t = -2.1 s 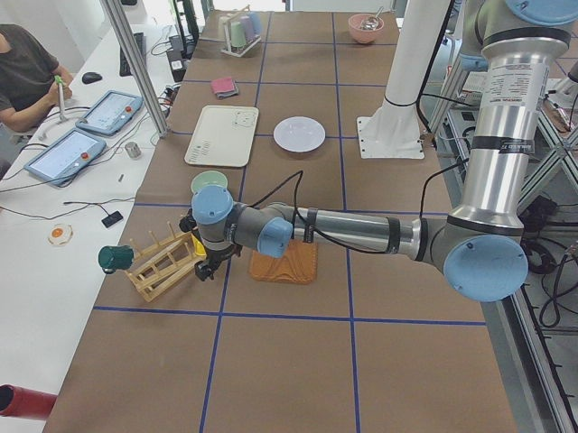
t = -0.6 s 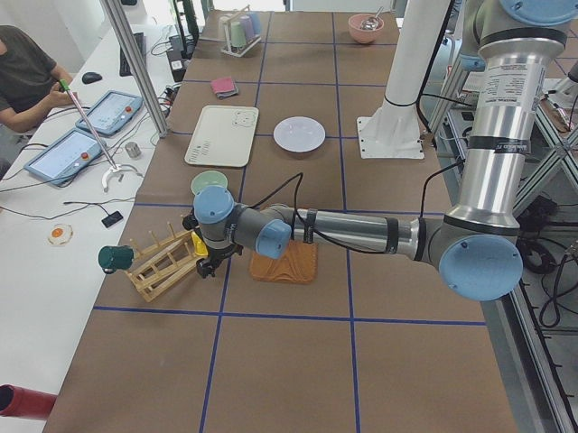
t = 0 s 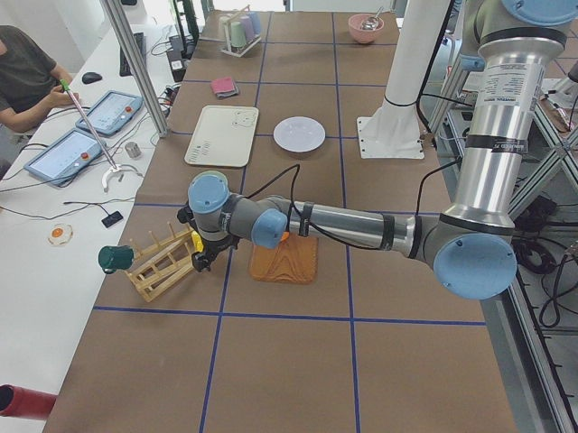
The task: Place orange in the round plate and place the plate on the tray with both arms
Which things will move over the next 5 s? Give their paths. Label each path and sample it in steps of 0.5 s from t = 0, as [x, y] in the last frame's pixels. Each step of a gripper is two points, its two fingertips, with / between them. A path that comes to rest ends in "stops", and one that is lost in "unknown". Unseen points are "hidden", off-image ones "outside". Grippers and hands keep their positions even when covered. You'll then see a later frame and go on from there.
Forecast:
robot's left gripper: [209, 268]/[233, 249] [206, 267]/[230, 245] [209, 269]/[232, 246] [213, 271]/[232, 245] [215, 273]/[230, 245] [217, 276]/[232, 248] [219, 276]/[234, 248] [231, 250]/[247, 227] [259, 225]/[271, 205] [271, 232]/[282, 213] [275, 235]/[287, 215]
robot's right gripper: [285, 7]/[275, 1] [286, 10]/[276, 4] [286, 11]/[277, 5] [285, 11]/[276, 5] [284, 11]/[276, 4] [284, 12]/[276, 6] [285, 17]/[276, 11] [285, 19]/[276, 14] [284, 20]/[275, 14] [280, 22]/[273, 16] [273, 24]/[270, 18]

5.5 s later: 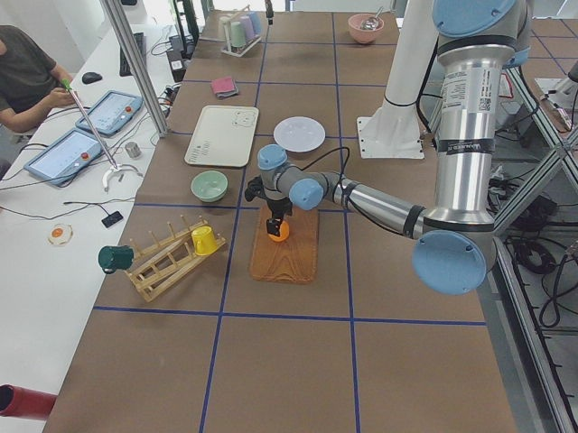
orange: [278, 230] [278, 230] [278, 230] [278, 230] [278, 220] [277, 193] [286, 154] [296, 125] [297, 128] stops
robot's left gripper: [277, 235]/[289, 216] [278, 235]/[289, 216] [280, 237]/[291, 218] [278, 240]/[289, 221] [275, 241]/[286, 223] [274, 215]/[283, 200] [284, 154]/[288, 139] [297, 133]/[300, 120] [297, 135]/[300, 124] [299, 140]/[301, 129] [297, 138]/[300, 124]

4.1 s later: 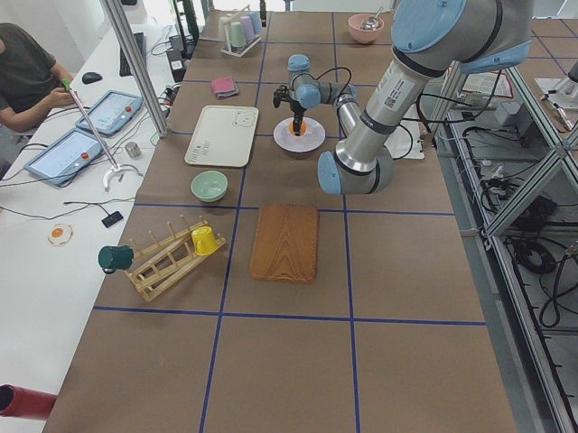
robot's left gripper: [298, 136]/[300, 125] [299, 140]/[301, 129] [296, 137]/[300, 123] [288, 150]/[294, 134] [271, 163]/[279, 147] [261, 167]/[269, 151] [246, 180]/[257, 164] [232, 195]/[245, 178] [229, 200]/[243, 183] stops
robot's right gripper: [265, 29]/[266, 23] [266, 29]/[266, 23] [266, 29]/[266, 23] [275, 45]/[271, 39] [291, 75]/[290, 70] [296, 89]/[300, 87] [305, 98]/[311, 103] [309, 105]/[315, 111] [307, 110]/[313, 116] [304, 116]/[310, 122] [301, 117]/[307, 123]

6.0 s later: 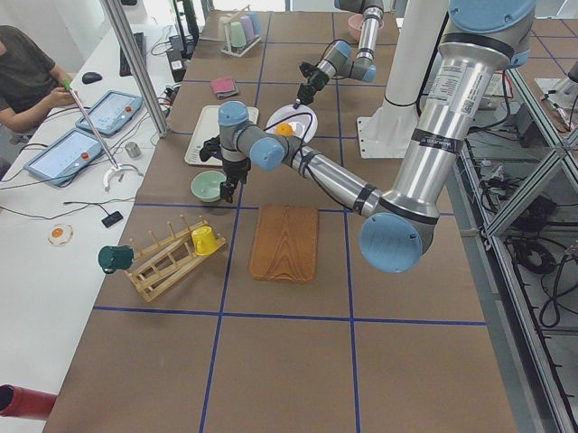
orange: [284, 132] hidden hidden hidden [221, 129] hidden hidden hidden hidden hidden [228, 127]
round white plate: [292, 125] [261, 118] [238, 115] [235, 120] [233, 126] [231, 130] stops
robot's left gripper: [230, 202]/[243, 184] [230, 202]/[243, 184] [230, 202]/[243, 184] [230, 201]/[243, 184] [230, 202]/[243, 185] [230, 203]/[243, 185] [230, 201]/[243, 183] [230, 198]/[244, 181] [223, 204]/[242, 189] [222, 225]/[244, 208] [224, 242]/[246, 223]
robot's right gripper: [296, 110]/[297, 111] [272, 100]/[272, 101] [244, 102]/[244, 102] [239, 108]/[239, 109] [242, 114]/[243, 115] [243, 114]/[244, 115] [256, 94]/[264, 105] [278, 82]/[282, 86] [276, 56]/[273, 52] [275, 35]/[268, 27] [270, 7]/outside

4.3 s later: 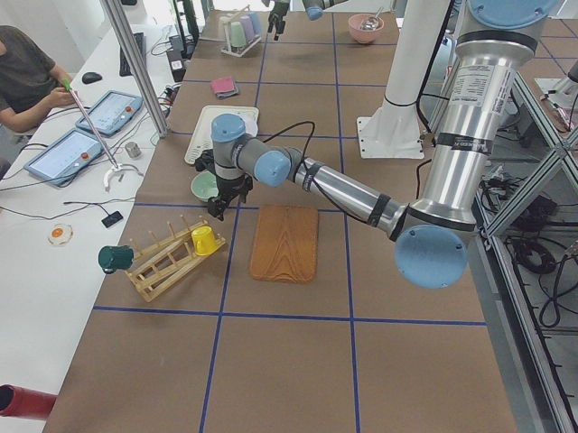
robot's left gripper: [221, 219]/[242, 203] [224, 235]/[245, 218] [224, 259]/[246, 239] [220, 263]/[242, 242] [217, 259]/[239, 238] [217, 253]/[238, 233] [217, 252]/[238, 232] [217, 253]/[238, 232] [219, 247]/[241, 228] [218, 248]/[240, 228] [213, 251]/[236, 232]
robot's right gripper: [276, 42]/[271, 35] [269, 14]/[261, 6] [274, 4]/outside [276, 7]/outside [278, 14]/[270, 7] [278, 18]/[270, 10] stops

